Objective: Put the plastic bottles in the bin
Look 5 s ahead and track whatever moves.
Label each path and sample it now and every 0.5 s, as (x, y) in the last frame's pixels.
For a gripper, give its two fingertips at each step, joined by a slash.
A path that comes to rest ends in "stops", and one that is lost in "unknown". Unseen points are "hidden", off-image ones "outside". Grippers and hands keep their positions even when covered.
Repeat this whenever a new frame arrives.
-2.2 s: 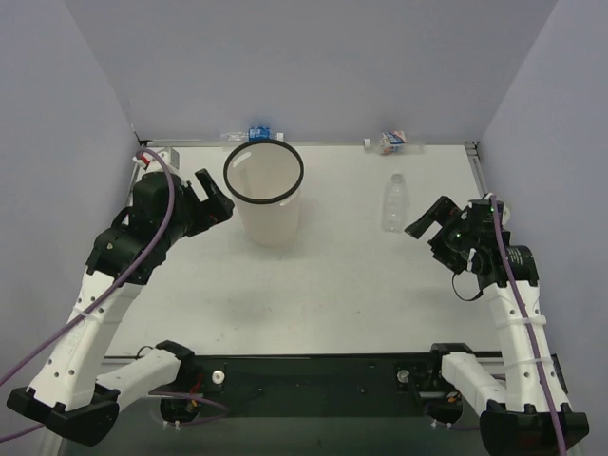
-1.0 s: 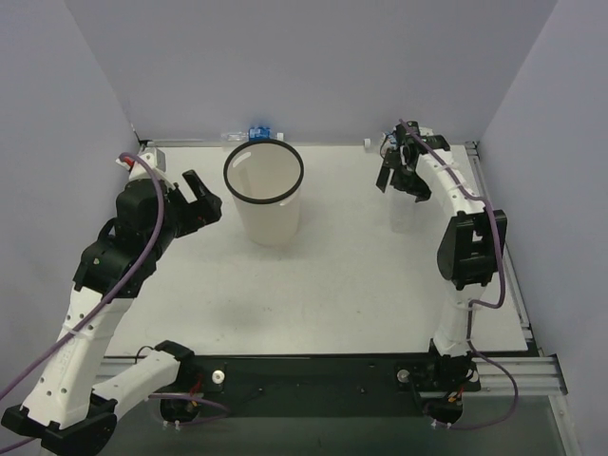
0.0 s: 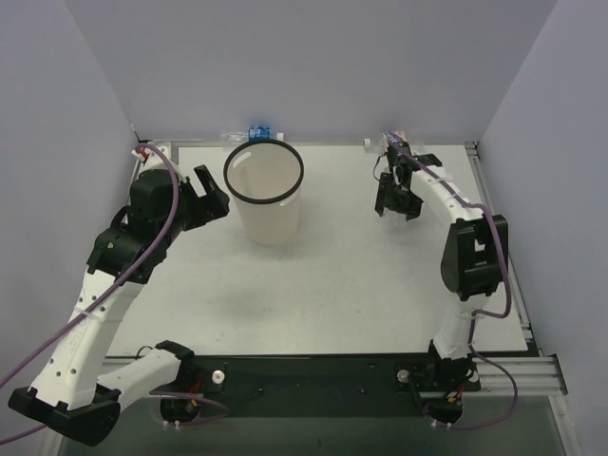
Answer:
translucent bin with black rim: (265, 192) (265, 192) (265, 192) (265, 192) (265, 192) (265, 192) (265, 191) (271, 200) (301, 201) (319, 199) (320, 199)
clear unlabeled bottle: (396, 198) (333, 153) (289, 141) (274, 163) (264, 190) (270, 209) (274, 204) (277, 206) (295, 207) (312, 207) (324, 206)
robot's left gripper: (193, 207)/(227, 197) (196, 208)/(229, 198) (187, 207)/(221, 196) (176, 213)/(211, 201) (173, 211)/(209, 200) (180, 206)/(215, 196) (182, 203)/(217, 192) (175, 205)/(211, 194) (182, 204)/(217, 194) (200, 185)/(234, 177) (217, 164)/(244, 150)
robot's right gripper: (383, 216)/(404, 219) (333, 187)/(354, 184) (288, 168)/(308, 164) (266, 171)/(285, 165) (254, 175)/(283, 165) (273, 168)/(302, 161) (286, 177)/(307, 175) (302, 176)/(306, 176) (332, 173)/(336, 172) (336, 170)/(366, 170) (356, 164)/(389, 165)

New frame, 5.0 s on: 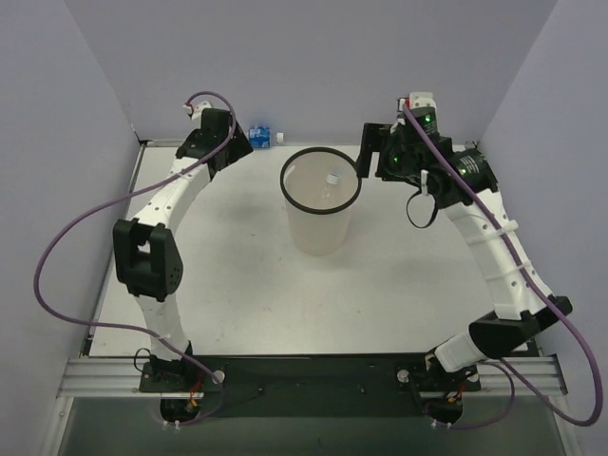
robot's left gripper: (218, 164)/(245, 150) (234, 176)/(246, 153) (241, 151)/(248, 127) (242, 153)/(247, 133) (244, 147)/(246, 135) (240, 150)/(240, 149) (240, 123)/(242, 99) (240, 150)/(242, 125) (240, 148)/(240, 125) (237, 134)/(236, 123) (235, 144)/(235, 131)
robot's right gripper: (358, 165)/(392, 166) (378, 189)/(413, 193) (377, 186)/(410, 191) (377, 183)/(410, 189) (380, 187)/(412, 194) (380, 189)/(412, 193) (378, 194)/(410, 199) (374, 190)/(406, 194) stops

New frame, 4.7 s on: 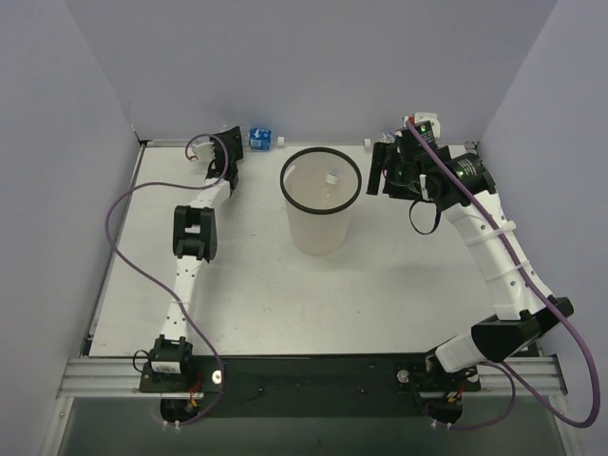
bottle with blue label: (253, 138) (245, 138) (241, 114) (276, 133) (299, 159) (304, 192) (306, 202) stops
robot's left gripper: (238, 140)/(237, 129) (230, 138)/(230, 125) (214, 103)/(216, 90) (253, 100)/(265, 93) (292, 135)/(310, 137) (294, 147)/(324, 154) (278, 151)/(311, 157) (258, 162)/(292, 161) (255, 173)/(289, 174) (245, 175)/(278, 176) (232, 177)/(267, 178)
robot's right gripper: (371, 187)/(402, 191) (370, 186)/(402, 190) (378, 187)/(410, 191) (387, 190)/(419, 195) (393, 194)/(425, 199) (395, 195)/(429, 201) (400, 190)/(433, 198) (406, 167)/(436, 186) (426, 152)/(447, 179) (428, 146)/(444, 174) (424, 139)/(437, 169)

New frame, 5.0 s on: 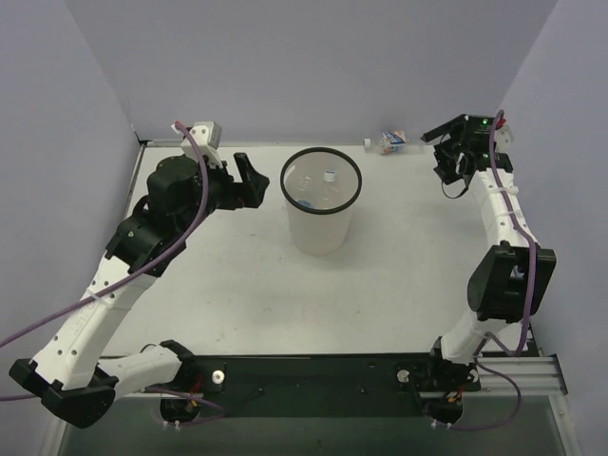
translucent bin with black rim: (320, 199) (320, 199) (320, 199) (320, 199) (320, 199) (320, 199) (320, 199) (320, 199) (320, 199) (308, 208) (305, 212)
clear unlabeled bottle: (327, 204) (327, 204) (327, 204) (327, 204) (327, 204) (327, 204) (327, 204) (327, 204) (327, 204) (316, 213) (314, 216)
bottle with blue label: (306, 202) (306, 202) (306, 202) (306, 202) (306, 202) (306, 202) (306, 202) (306, 202) (306, 202) (293, 212) (291, 215)
bottle with orange and blue label: (394, 142) (394, 142) (394, 142) (394, 142) (394, 142) (394, 142) (392, 143) (391, 151) (390, 124) (363, 132) (354, 137)
robot's left gripper: (232, 177)/(267, 179) (236, 179)/(270, 180) (241, 180)/(275, 180) (245, 175)/(280, 175) (245, 166)/(279, 166) (248, 159)/(282, 159) (252, 153)/(286, 154) (251, 157)/(285, 159) (245, 154)/(279, 156) (240, 156)/(275, 158) (240, 160)/(275, 162)
robot's right gripper: (424, 138)/(436, 168) (415, 125)/(422, 153) (408, 132)/(412, 159) (402, 133)/(405, 159) (399, 136)/(402, 162) (402, 130)/(402, 153) (402, 135)/(401, 151) (402, 144)/(401, 160) (404, 112)/(404, 129) (369, 118)/(381, 130) (370, 109)/(386, 117)

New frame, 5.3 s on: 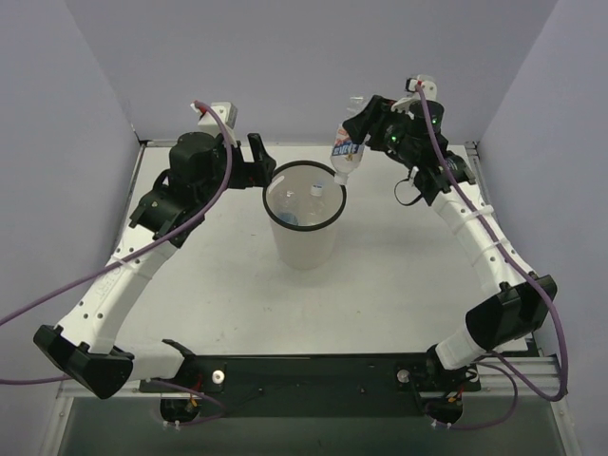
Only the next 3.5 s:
bottle with orange and blue label: (349, 140) (332, 162) (321, 191) (314, 214) (311, 222) stops
robot's left gripper: (239, 160)/(274, 162) (240, 161)/(275, 162) (240, 161)/(275, 162) (240, 160)/(274, 161) (233, 164)/(268, 164) (231, 195)/(263, 192) (218, 238)/(248, 236) (217, 242)/(246, 239)
robot's right gripper: (348, 123)/(367, 127) (327, 148)/(347, 145) (310, 175)/(340, 166) (317, 163)/(337, 157) (337, 174)/(361, 169) (370, 202)/(410, 205) (393, 236)/(433, 245) (401, 244)/(441, 253)

